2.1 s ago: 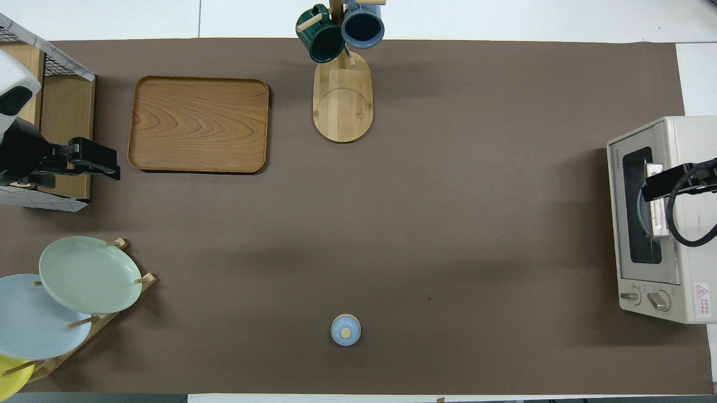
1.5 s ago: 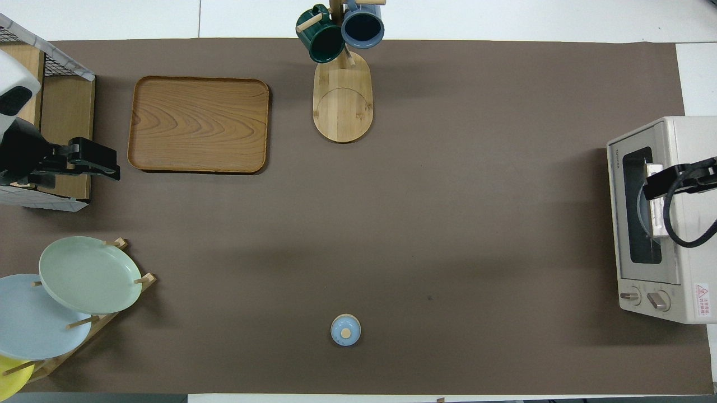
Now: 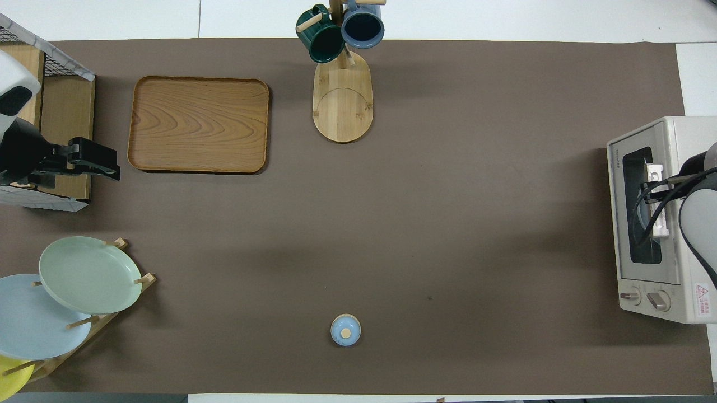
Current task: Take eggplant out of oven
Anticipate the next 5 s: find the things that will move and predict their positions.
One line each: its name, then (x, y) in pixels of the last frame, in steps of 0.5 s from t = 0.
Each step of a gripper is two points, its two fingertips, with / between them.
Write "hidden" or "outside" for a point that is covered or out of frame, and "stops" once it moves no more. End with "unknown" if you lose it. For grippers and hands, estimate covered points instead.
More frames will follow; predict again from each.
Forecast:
toaster oven door: (642, 204) (642, 204) (631, 205) (600, 207) (586, 209) stops
robot's right gripper: (653, 199)/(653, 199) (653, 200)/(653, 200) (629, 201)/(629, 201) (568, 202)/(568, 202) (542, 202)/(542, 202) (537, 203)/(537, 203) (532, 204)/(531, 204) (524, 200)/(523, 200) (585, 190)/(549, 193) (602, 199)/(580, 203) (595, 206)/(590, 207)

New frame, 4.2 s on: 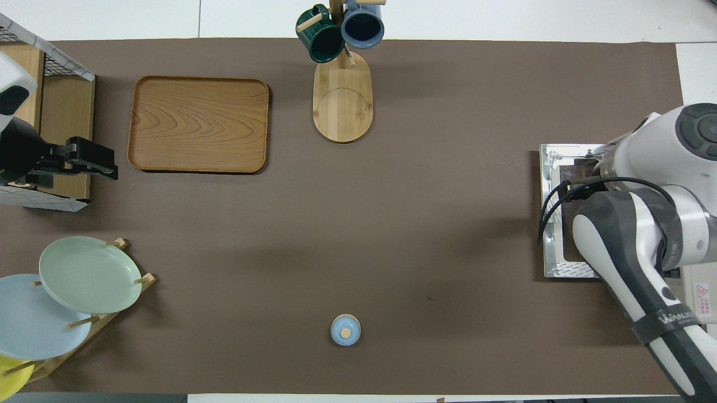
light blue plate: hidden hidden hidden (594, 195) hidden (416, 212) (364, 219) (352, 223) stops
dark purple eggplant: hidden hidden hidden hidden hidden (424, 199) (372, 206) (360, 212) hidden (356, 215) (356, 215)
robot's left gripper: (110, 171)/(48, 179) (110, 171)/(48, 179) (110, 171)/(48, 179) (110, 171)/(48, 179) (110, 171)/(48, 179) (106, 165)/(44, 174) (93, 159)/(31, 170) (92, 155)/(31, 167) (95, 148)/(34, 165) (156, 143)/(103, 173) (260, 153)/(228, 193)
robot's right gripper: (609, 192)/(572, 197) (601, 201)/(582, 204) (596, 206)/(595, 206) (545, 208)/(543, 209) (465, 212)/(464, 212) (371, 223)/(370, 223) (319, 235)/(318, 235) (314, 236)/(306, 238) (344, 210)/(326, 216) (464, 190)/(464, 190) (512, 202)/(511, 202)

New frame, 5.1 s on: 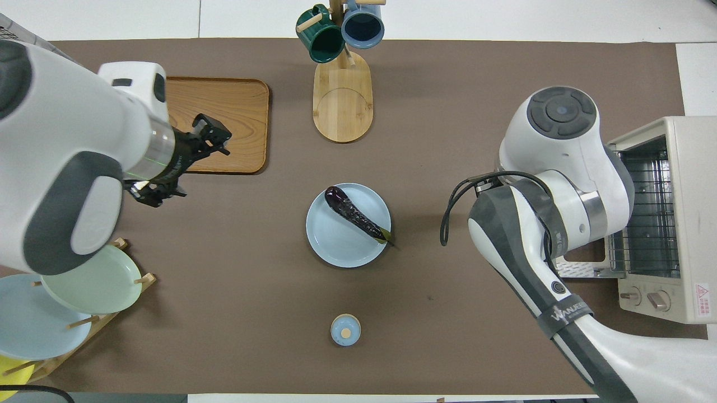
toaster oven door: (581, 210) (581, 210) (581, 210) (581, 210) (583, 210) (597, 208) (623, 206) (642, 204) stops
dark purple eggplant: (356, 215) (356, 215) (356, 215) (356, 213) (346, 204) (307, 181) (249, 151) (207, 131) (200, 130) stops
robot's left gripper: (278, 155)/(248, 195) (345, 181)/(325, 220) (360, 195)/(346, 232) (358, 201)/(347, 229) (349, 201)/(344, 214) (302, 160)/(294, 173) (229, 128)/(216, 137) (209, 125)/(195, 129) (208, 125)/(194, 127) (205, 124)/(177, 127) (192, 116)/(150, 121)
robot's right gripper: (516, 205)/(516, 205) (523, 211)/(523, 211) (530, 212)/(529, 212) (533, 213)/(532, 213) (536, 212)/(535, 212) (556, 203)/(555, 204) (622, 196)/(621, 196) (651, 195)/(651, 195) (668, 185)/(655, 189) (674, 176)/(625, 185) (679, 180)/(619, 189)

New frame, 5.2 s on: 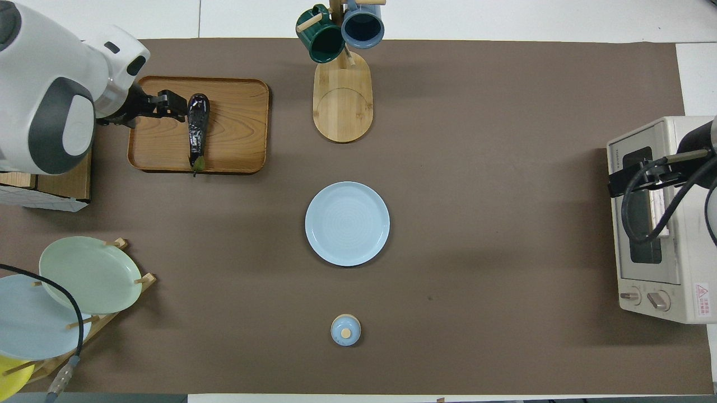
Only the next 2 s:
robot's left gripper: (179, 114)/(134, 120) (143, 133)/(87, 140) (139, 187)/(78, 194) (142, 191)/(83, 201) (134, 192)/(73, 204)
robot's right gripper: (674, 180)/(614, 189) (683, 180)/(623, 188) (699, 185)/(638, 191) (705, 186)/(643, 191) (708, 186)/(646, 190)

